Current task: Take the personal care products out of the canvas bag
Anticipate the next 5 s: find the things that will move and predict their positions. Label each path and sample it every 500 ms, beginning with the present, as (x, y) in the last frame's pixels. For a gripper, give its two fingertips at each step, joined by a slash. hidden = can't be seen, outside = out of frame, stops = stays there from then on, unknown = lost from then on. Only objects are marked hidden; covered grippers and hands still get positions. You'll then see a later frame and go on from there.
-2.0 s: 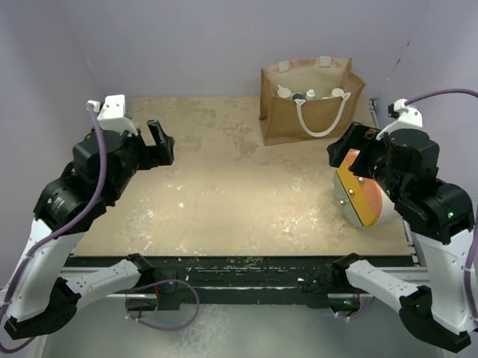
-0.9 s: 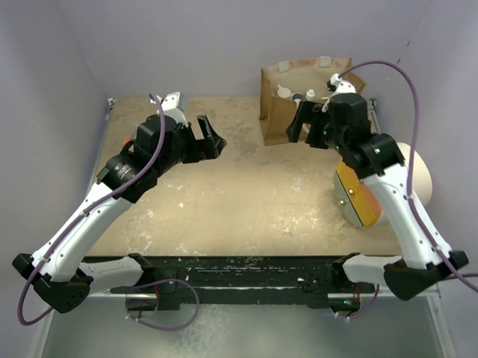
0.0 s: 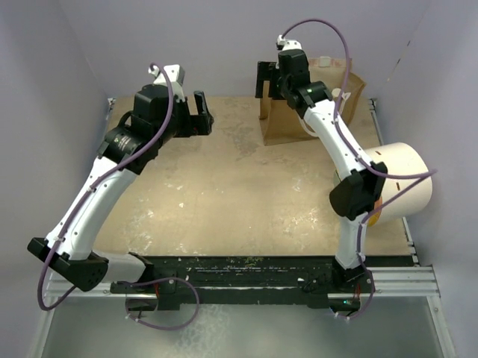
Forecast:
brown canvas bag: (308, 101) (308, 101) (303, 105) (263, 134) (235, 154) (228, 160) stops
green bottle with cream cap: (333, 105) (333, 105) hidden (270, 142) hidden hidden (258, 150) (258, 150) (258, 150) hidden hidden
robot's left gripper: (182, 119)/(212, 118) (175, 113)/(205, 112) (178, 117)/(208, 116) (153, 120)/(184, 115) (143, 141)/(174, 132) (164, 162)/(193, 152) (171, 191)/(198, 182) (178, 206)/(203, 197) (176, 209)/(201, 200) stops
robot's right gripper: (259, 89)/(286, 89) (267, 96)/(270, 96) (258, 108)/(259, 108) (216, 146)/(216, 145) (186, 177)/(198, 169) (209, 158)/(224, 152) (216, 180)/(225, 177) (229, 195)/(237, 194) (219, 181)/(235, 174) (198, 169)/(217, 155) (196, 174)/(209, 161)

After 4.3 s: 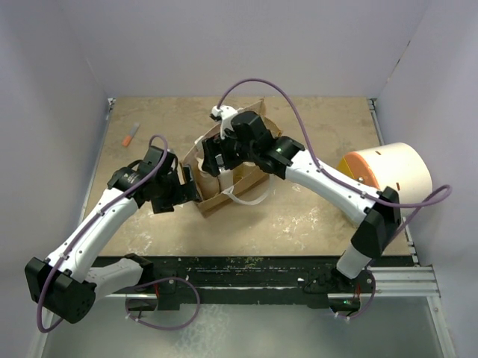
beige pump bottle: (208, 180) (208, 180) (209, 180) (209, 181) (207, 171) (212, 165) (256, 154) (291, 155) (304, 159) stops
robot's left gripper: (174, 208)/(200, 199) (173, 208)/(199, 199) (172, 209)/(198, 200) (171, 206)/(197, 197) (168, 203)/(194, 194) (167, 200)/(194, 191) (167, 196)/(194, 188) (168, 195)/(195, 188) (169, 191)/(196, 185) (168, 188)/(196, 183) (171, 192)/(198, 186)
robot's right gripper: (203, 168)/(222, 156) (197, 172)/(212, 159) (198, 174)/(210, 163) (200, 173)/(210, 164) (196, 154)/(210, 148) (209, 142)/(224, 142) (246, 114)/(262, 117) (295, 125)/(311, 128) (301, 133)/(315, 135) (300, 135)/(313, 137) (296, 138)/(319, 141)

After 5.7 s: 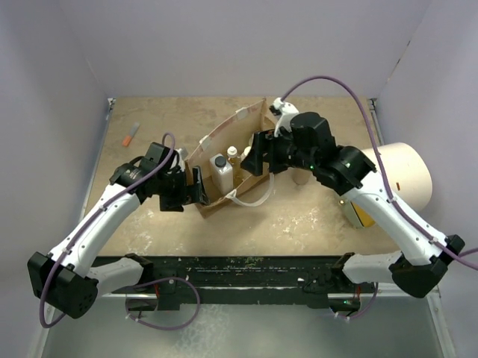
white bottle with dark cap: (222, 174) (222, 174) (222, 174) (222, 174) (221, 174) (222, 170) (228, 153) (261, 132) (314, 167) (308, 186) (310, 181)
robot's right gripper: (243, 163)/(263, 158) (210, 169)/(231, 160) (217, 173)/(236, 162) (212, 177)/(227, 168) (212, 173)/(223, 167) (213, 172)/(224, 168) (228, 143)/(239, 146) (259, 122)/(270, 128) (319, 159)/(332, 167) (311, 175)/(321, 184) (313, 170)/(322, 179)

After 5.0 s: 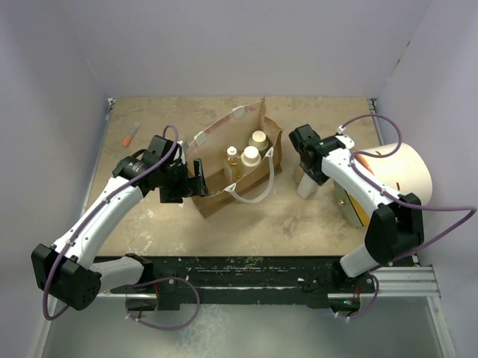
clear bottle of amber liquid: (234, 166) (234, 166) (234, 166) (234, 166) (234, 166) (232, 166) (229, 167) (229, 166) (225, 156) (269, 144) (302, 194)
robot's right gripper: (313, 170)/(322, 179) (312, 155)/(332, 175) (285, 144)/(311, 150) (216, 146)/(241, 136) (221, 161)/(239, 150) (220, 164)/(233, 156) (219, 172)/(233, 163) (221, 169)/(234, 162) (218, 146)/(233, 145) (272, 134)/(286, 137) (312, 196)/(327, 203)

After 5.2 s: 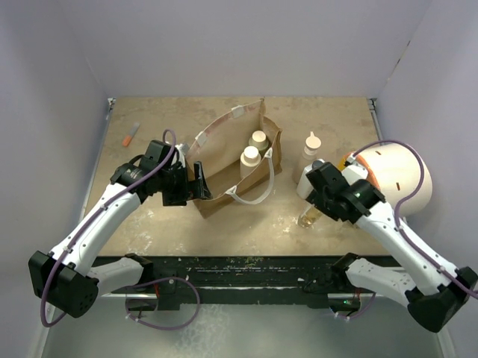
clear bottle of amber liquid: (314, 210) (312, 200) (313, 196) stops
robot's left gripper: (187, 203)/(211, 198) (188, 201)/(212, 196) (188, 200)/(212, 194) (188, 200)/(213, 194) (189, 204)/(213, 199) (191, 204)/(214, 199) (194, 203)/(217, 198) (197, 214)/(219, 208) (196, 214)/(218, 208) (195, 210)/(218, 205) (195, 210)/(217, 205)
robot's right gripper: (314, 198)/(328, 208) (314, 189)/(325, 200) (314, 188)/(324, 199) (318, 182)/(334, 201) (295, 167)/(319, 175) (223, 140)/(245, 134) (242, 172)/(263, 166) (242, 184)/(264, 179) (235, 161)/(261, 157) (238, 164)/(262, 162) (239, 164)/(258, 161)

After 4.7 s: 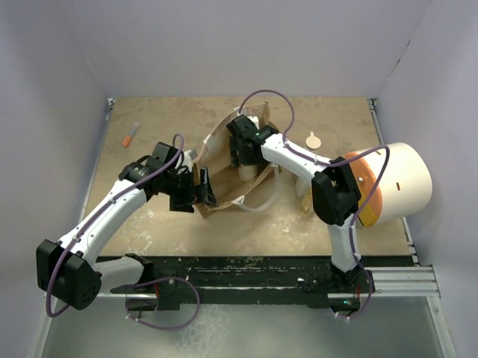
cream bottle with lettering: (248, 163) (244, 157) (241, 155) (259, 158) (290, 188) (307, 221) (314, 215) stops
robot's left gripper: (195, 210)/(217, 205) (194, 210)/(217, 205) (194, 210)/(217, 204) (193, 209)/(216, 204) (193, 208)/(216, 203) (195, 206)/(218, 201) (196, 205)/(219, 200) (196, 205)/(219, 199) (198, 203)/(221, 198) stops
robot's right gripper: (240, 165)/(260, 162) (237, 160)/(256, 158) (232, 149)/(251, 149) (253, 146)/(272, 147) (287, 189)/(307, 184) (298, 216)/(319, 221) (307, 210)/(327, 217) (304, 208)/(326, 217) (303, 190)/(331, 201) (262, 145)/(289, 141) (237, 141)/(260, 135)

